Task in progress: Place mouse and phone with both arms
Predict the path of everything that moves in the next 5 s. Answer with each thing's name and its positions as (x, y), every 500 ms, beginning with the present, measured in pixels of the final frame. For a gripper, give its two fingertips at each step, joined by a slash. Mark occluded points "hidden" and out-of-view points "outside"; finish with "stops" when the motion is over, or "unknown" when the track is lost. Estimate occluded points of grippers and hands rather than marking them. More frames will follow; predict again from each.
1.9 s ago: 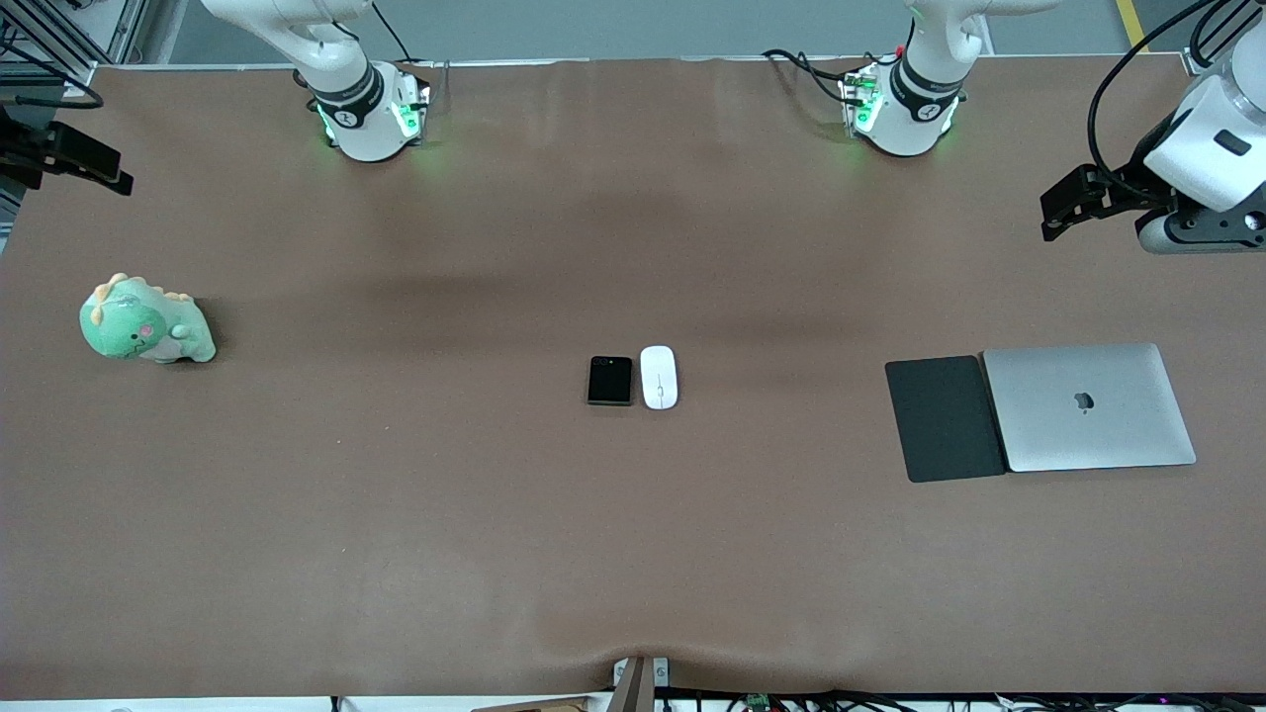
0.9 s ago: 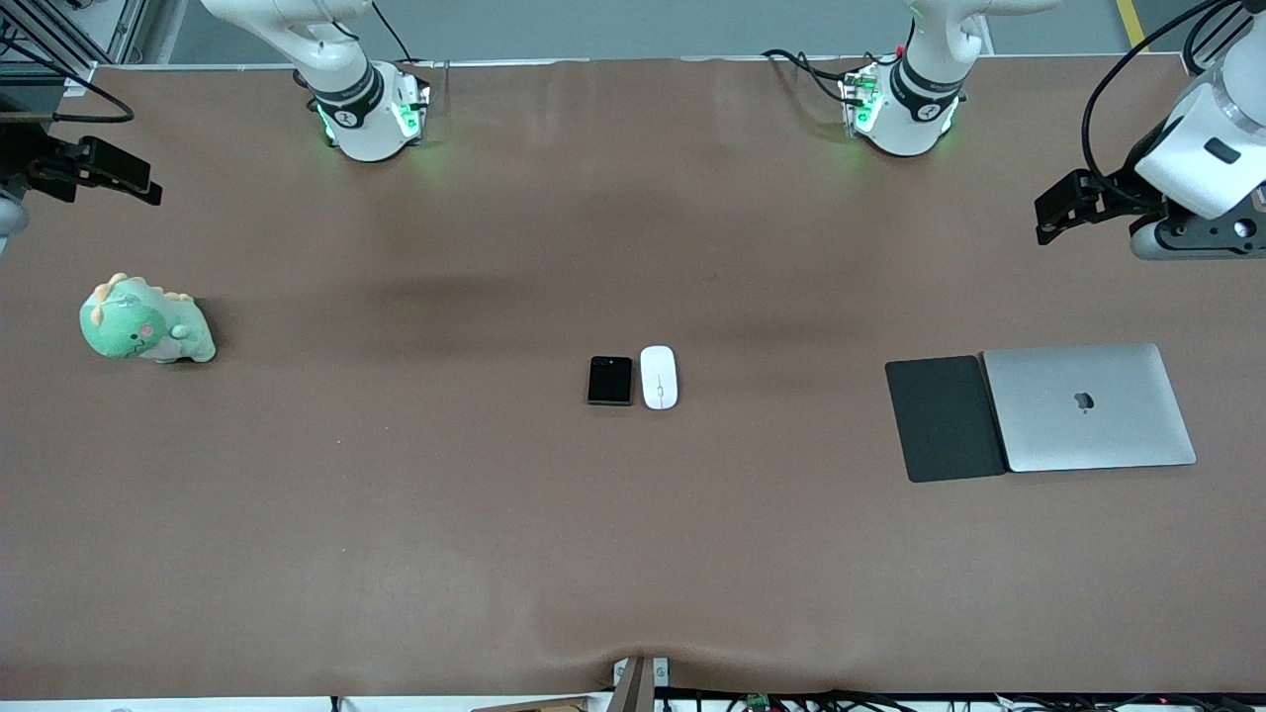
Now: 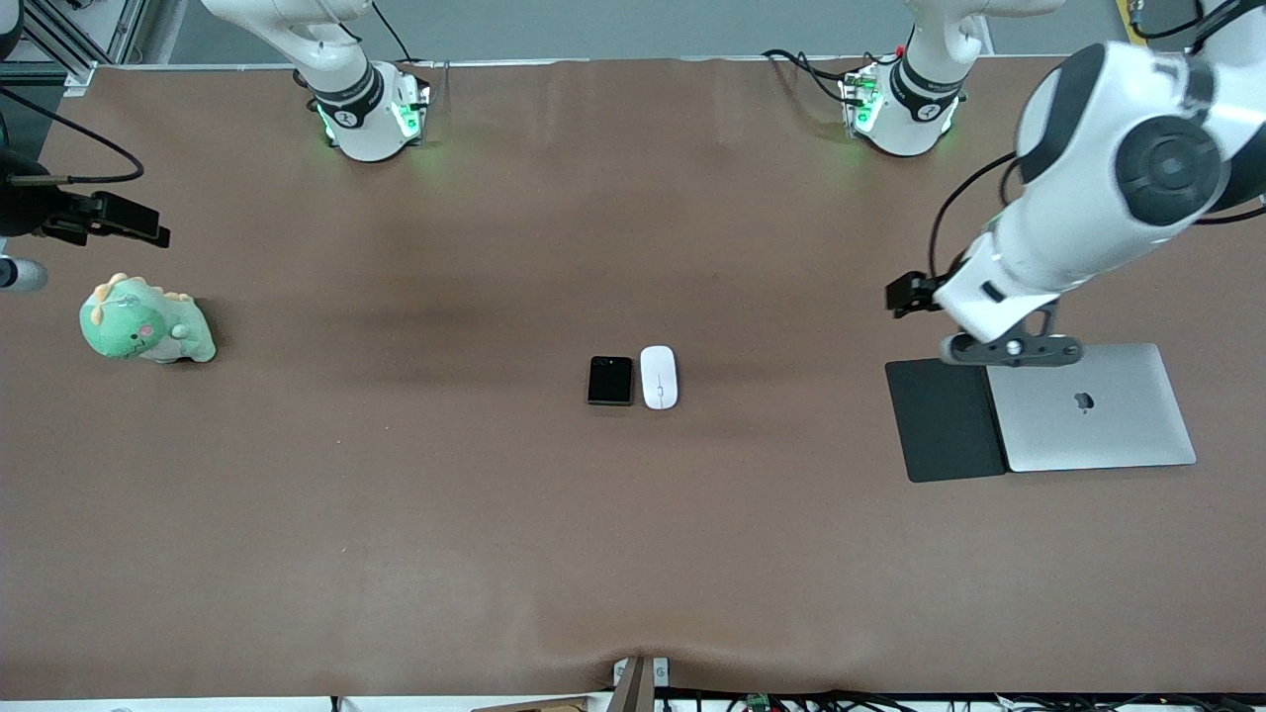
robot's left gripper: (898, 311)/(970, 313) (774, 334)/(837, 330) (696, 358)/(752, 351) (655, 372)/(707, 363) (642, 381)/(693, 373) (636, 382)/(684, 375) (636, 385)/(682, 379) (639, 386)/(674, 382) (639, 386)/(671, 382) (650, 400)/(682, 396) (709, 426)/(744, 420)
robot's right gripper: (92, 238)/(167, 240) (115, 222)/(191, 220) (125, 224)/(200, 220) (144, 238)/(217, 234) (216, 288)/(284, 280) (307, 334)/(367, 330) (394, 367)/(445, 366) (407, 393)/(458, 387) (457, 405)/(509, 396) (490, 416)/(542, 408) (539, 412)/(591, 410)

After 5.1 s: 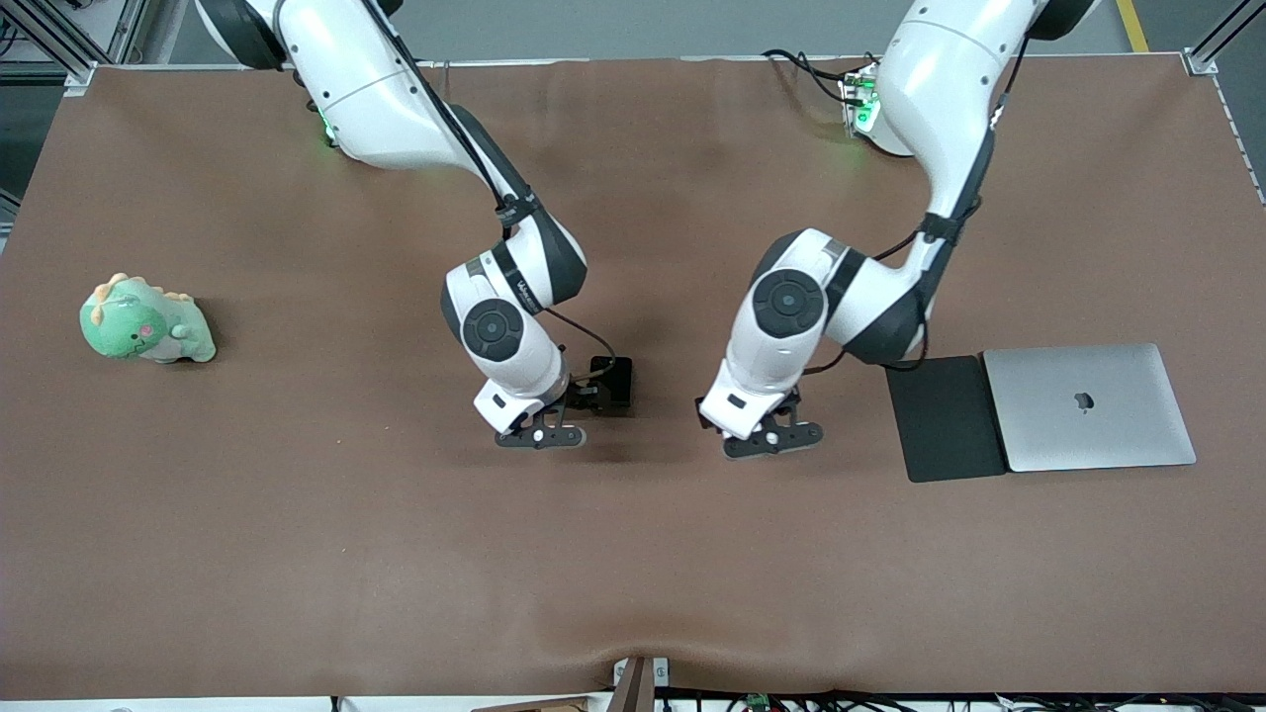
small black phone: (609, 380) (609, 380) (609, 380) (609, 380) (609, 380) (609, 380) (609, 380) (609, 380) (538, 398) (356, 403) (256, 390)
robot's left gripper: (719, 427)/(755, 421) (797, 435)/(834, 430) (878, 431)/(915, 425) (953, 430)/(989, 428) (956, 425)/(990, 425) (936, 423)/(970, 424) (931, 424)/(964, 424) (931, 424)/(964, 424) (928, 425)/(964, 425) (932, 434)/(985, 434) (967, 429)/(1028, 429)
robot's right gripper: (544, 411)/(596, 409) (573, 401)/(624, 401) (577, 398)/(628, 400) (580, 396)/(630, 399) (582, 396)/(632, 399) (586, 398)/(637, 401) (590, 395)/(640, 396) (598, 399)/(640, 399) (524, 414)/(570, 420) (336, 422)/(383, 423) (238, 403)/(282, 402)

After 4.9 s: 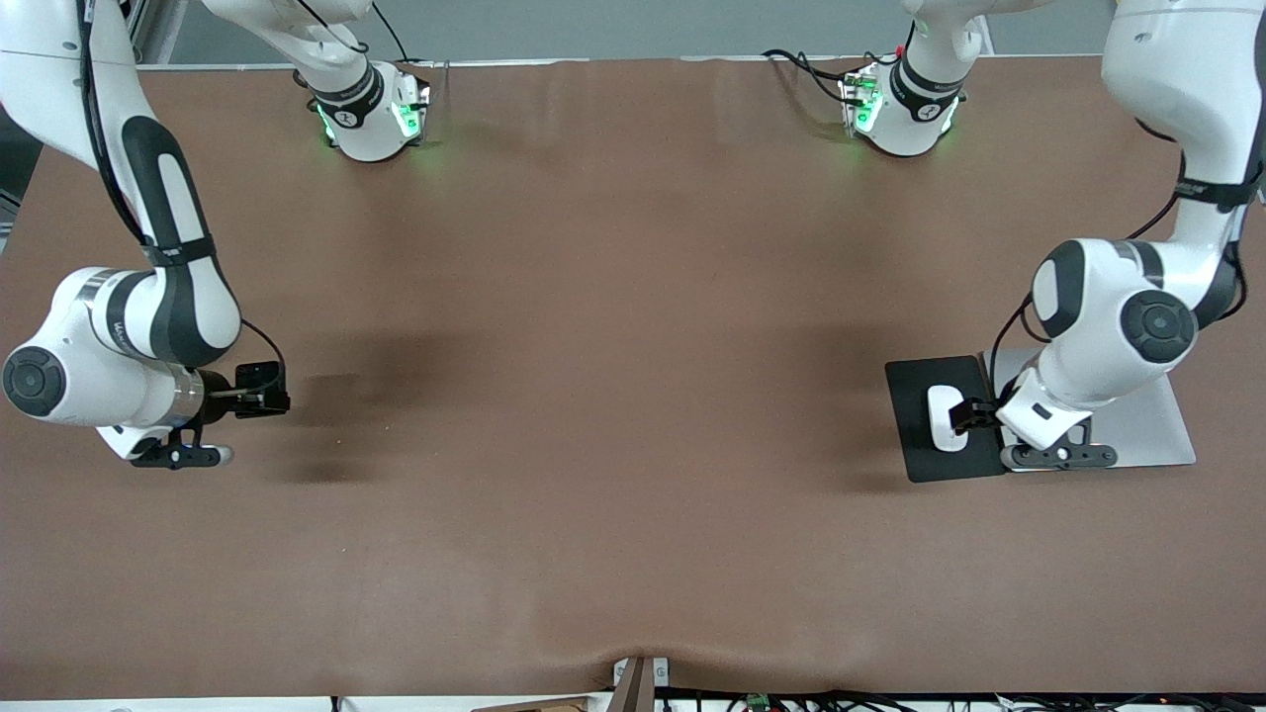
robot's left gripper: (960, 430)/(1019, 431) (1011, 414)/(1079, 413) (1063, 363)/(1142, 359) (1073, 317)/(1159, 315) (1076, 273)/(1163, 271) (1079, 251)/(1168, 248) (1082, 246)/(1172, 244) (1088, 241)/(1178, 237) (1085, 230)/(1172, 227) (1073, 218)/(1160, 216) (1070, 216)/(1156, 214)
robot's right gripper: (240, 404)/(284, 404) (227, 402)/(269, 405) (221, 389)/(261, 394) (216, 382)/(262, 389) (192, 381)/(246, 383) (141, 336)/(206, 332) (137, 286)/(211, 286) (101, 245)/(179, 247) (112, 233)/(190, 233) stops

